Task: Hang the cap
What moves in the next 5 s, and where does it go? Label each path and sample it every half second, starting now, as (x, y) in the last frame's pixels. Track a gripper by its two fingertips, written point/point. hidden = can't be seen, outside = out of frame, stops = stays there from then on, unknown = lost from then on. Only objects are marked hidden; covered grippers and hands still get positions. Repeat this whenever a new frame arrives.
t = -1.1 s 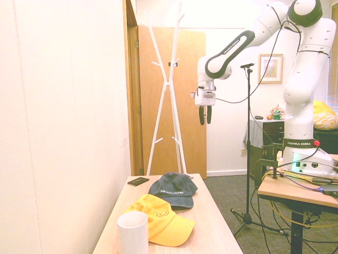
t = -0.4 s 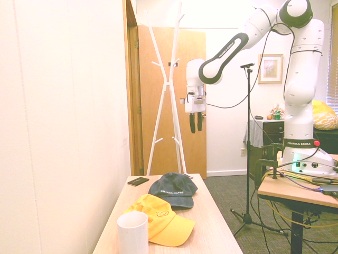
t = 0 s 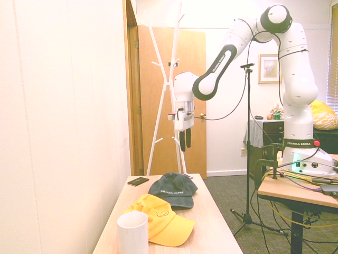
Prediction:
dark blue baseball cap: (174, 190) (174, 190) (174, 190) (174, 190) (173, 189) (171, 184) (167, 168) (170, 119) (172, 78) (170, 61) (170, 69)
robot gripper: (183, 151)/(189, 148) (175, 169)/(180, 164) (174, 178)/(178, 173) (171, 179)/(174, 175) (171, 175)/(172, 174) (169, 166)/(170, 165) (167, 146)/(168, 144) (170, 99)/(171, 99) (171, 60)/(172, 60) (171, 46)/(171, 45) (170, 54)/(171, 53)

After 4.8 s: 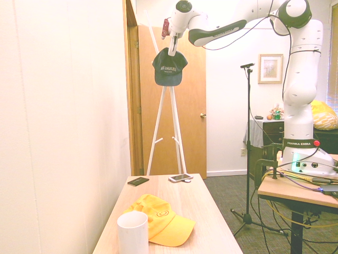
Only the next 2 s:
dark blue baseball cap: (169, 67) (170, 72) (171, 76) (175, 80) (181, 82)
robot gripper: (170, 52)/(171, 51) (171, 56)/(171, 56) (172, 60)/(170, 59) (171, 64)/(170, 62) (170, 68)/(171, 66)

